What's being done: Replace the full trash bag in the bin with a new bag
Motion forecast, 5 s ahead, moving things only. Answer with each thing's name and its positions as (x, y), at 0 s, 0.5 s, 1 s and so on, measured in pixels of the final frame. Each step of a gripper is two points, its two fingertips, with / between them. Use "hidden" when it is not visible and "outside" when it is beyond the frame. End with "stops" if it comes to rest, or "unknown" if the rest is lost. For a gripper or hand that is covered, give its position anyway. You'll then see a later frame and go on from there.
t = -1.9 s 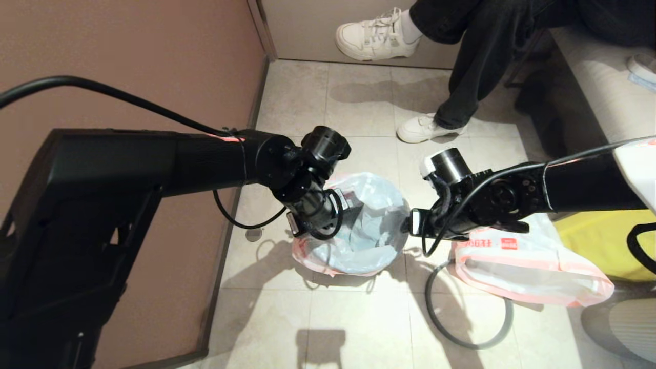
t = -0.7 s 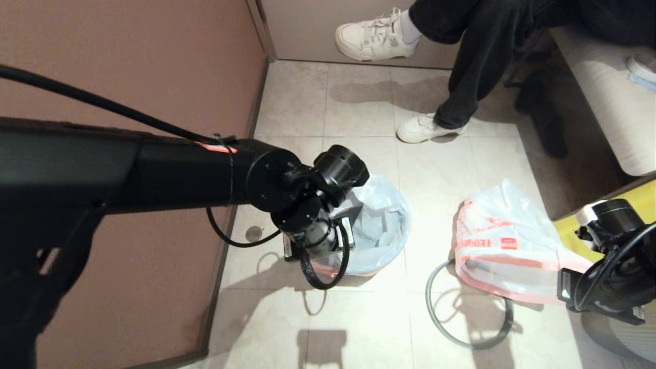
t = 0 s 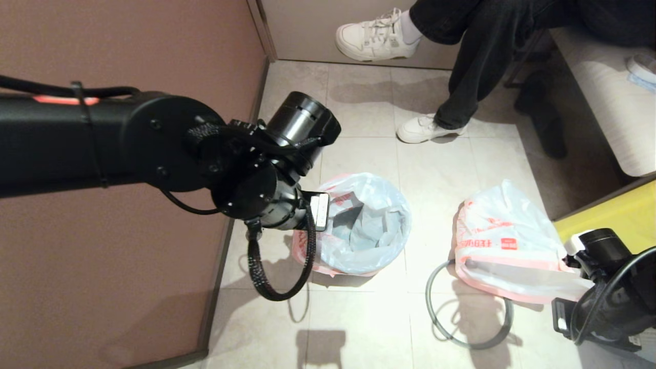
robot's left gripper: (300, 215)/(301, 215) (296, 207)/(297, 207) (302, 213)/(303, 213) (313, 226)/(314, 226) (317, 239)/(317, 239) (309, 247)/(309, 247) (303, 255)/(304, 255) (302, 259)/(303, 259) stops
robot's right gripper: (568, 333)/(570, 333) (573, 331)/(574, 331) (578, 337)/(579, 337) (547, 327)/(547, 327) (540, 327)/(541, 326) (512, 303)/(512, 303) (506, 291)/(507, 291) (513, 297)/(526, 294) (511, 306)/(533, 301) (509, 305)/(534, 299) (512, 311)/(523, 308)

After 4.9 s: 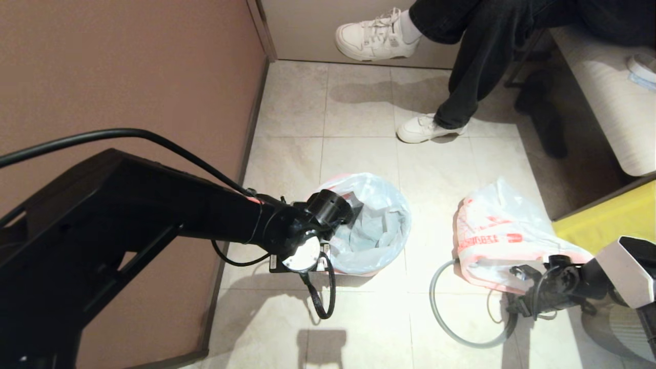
gray plastic bin ring: (474, 302) (480, 320) (483, 320) (482, 293) (481, 267) (455, 241) (404, 223) (364, 220) (357, 221) (354, 222) (364, 219)
robot's left gripper: (300, 260)/(300, 260) (299, 258)/(300, 258) (303, 257)/(304, 257) (300, 268)/(301, 268) (307, 229)/(308, 229) (307, 206)/(308, 206) (300, 188)/(301, 188) stops
robot's right gripper: (510, 310)/(526, 306) (518, 319)/(520, 318) (534, 320)/(536, 320) (568, 309)/(570, 309) (560, 276)/(563, 277) (519, 239)/(523, 240) (460, 217)/(463, 217) (417, 213)/(419, 213) (399, 214)/(402, 213) (404, 212)/(407, 212) (415, 210)/(418, 209)

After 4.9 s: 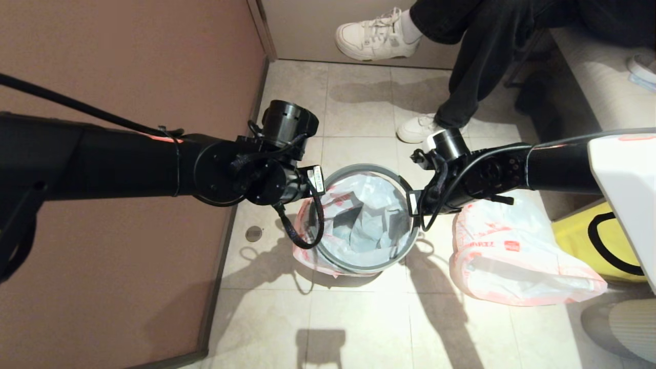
gray plastic bin ring: (364, 218) (361, 224) (359, 223) (356, 222) (355, 221) (352, 221) stops
robot's right gripper: (415, 209)/(418, 209) (410, 214)/(413, 213) (405, 215)/(408, 215) (405, 211)/(408, 211) (406, 210)/(409, 209) (402, 210)/(405, 210) (397, 215)/(400, 215) (397, 210)/(400, 209) stops

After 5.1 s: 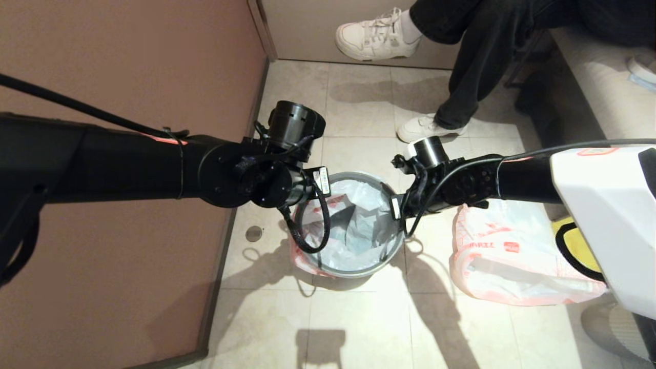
robot's left gripper: (306, 186)/(307, 186) (305, 184)/(305, 184) (305, 183)/(306, 183) (305, 183)/(306, 183) (305, 183)/(306, 183) (304, 185)/(305, 185) (293, 194)/(294, 194) (291, 206)/(292, 205) (292, 210)/(292, 210) stops

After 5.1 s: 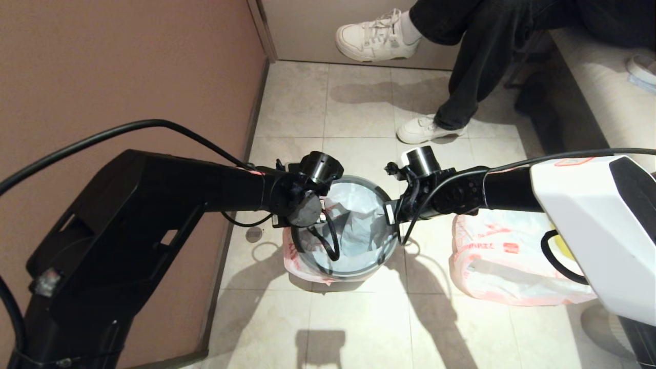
robot's right gripper: (395, 214)/(397, 214) (389, 214)/(403, 211) (383, 208)/(412, 203) (384, 206)/(417, 200) (404, 202)/(404, 202) (402, 206)/(403, 206) (403, 206)/(404, 205) (400, 211)/(400, 211) (398, 218)/(399, 217) stops

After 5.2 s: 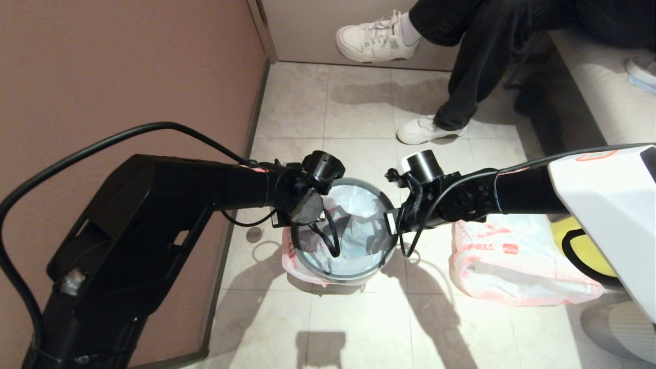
robot's left gripper: (293, 217)/(293, 217) (295, 213)/(295, 213) (297, 196)/(298, 196) (296, 172)/(297, 172) (321, 156)/(322, 156) (280, 169)/(281, 169) (246, 173)/(247, 173) (206, 172)/(207, 172) (141, 188)/(142, 188) (103, 164)/(104, 164) (85, 178)/(87, 178)
robot's right gripper: (396, 223)/(397, 223) (397, 219)/(398, 219) (405, 195)/(406, 195) (449, 162)/(450, 162) (480, 155)/(481, 156) (508, 163)/(509, 163) (536, 161)/(538, 161) (544, 163)/(546, 163) (546, 161)/(548, 162) (570, 162)/(572, 163) (652, 171)/(654, 172)

